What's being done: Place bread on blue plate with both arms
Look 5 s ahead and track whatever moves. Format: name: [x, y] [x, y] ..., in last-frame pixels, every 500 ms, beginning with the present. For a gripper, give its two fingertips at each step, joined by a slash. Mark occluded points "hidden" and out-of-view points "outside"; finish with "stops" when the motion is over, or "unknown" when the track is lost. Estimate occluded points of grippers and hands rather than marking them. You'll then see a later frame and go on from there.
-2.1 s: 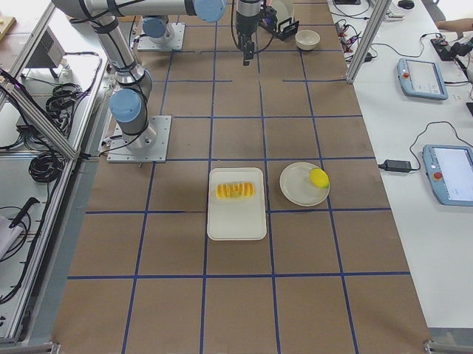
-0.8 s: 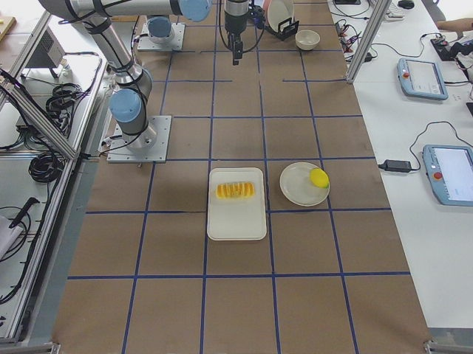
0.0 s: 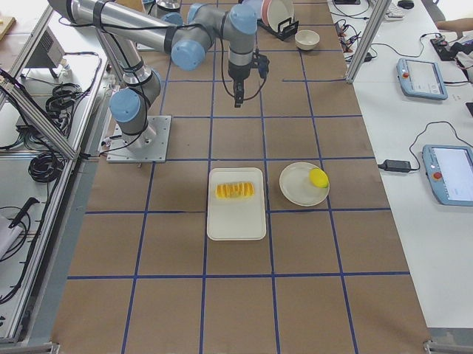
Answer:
yellow ridged bread: [235, 190] [235, 190] [235, 190] [235, 190] [235, 190] [238, 186] [243, 176] [246, 146] [246, 95] [238, 78] [231, 70]
blue plate: [253, 7] [253, 7] [253, 7] [253, 7] [253, 7] [253, 7] hidden hidden [268, 7] [270, 25] [271, 45]
left gripper: [238, 108]/[239, 101] [234, 151]/[234, 144] [231, 182]/[232, 176] [232, 188]/[232, 181] [233, 193]/[233, 186] [236, 191]/[236, 184] [242, 180]/[242, 174] [245, 150]/[244, 144] [245, 99]/[244, 93] [237, 81]/[237, 76] [229, 72]/[229, 67]

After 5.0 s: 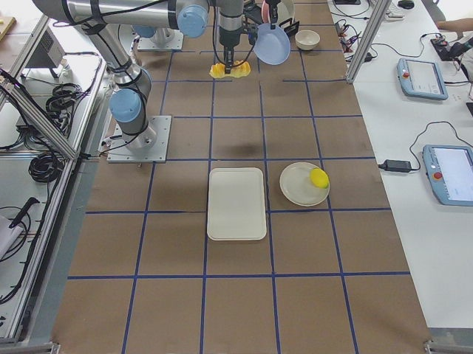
yellow ridged bread: [230, 70] [239, 64] [245, 62] [249, 62] [253, 63] [256, 64] [258, 67] [260, 71] [263, 76] stops
blue plate: [271, 44] [268, 56] [266, 64] [265, 69] [263, 74] stops
left gripper: [228, 73]/[228, 68] [237, 68]/[237, 62] [243, 66]/[243, 60] [247, 66]/[247, 60] [252, 66]/[251, 60] [255, 68]/[254, 62] [258, 70]/[256, 65] [260, 73]/[258, 68] [263, 77]/[261, 72] [266, 77]/[263, 71] [270, 71]/[268, 65]
right gripper: [273, 29]/[273, 25] [268, 41]/[268, 37] outside outside outside outside outside outside outside outside outside

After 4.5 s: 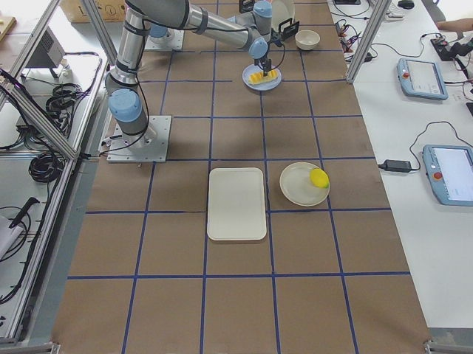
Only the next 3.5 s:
left gripper: [266, 77]/[263, 71] [270, 71]/[268, 65] [272, 66]/[270, 60] [267, 65]/[265, 59] [261, 64]/[260, 58] [257, 63]/[256, 57] stops

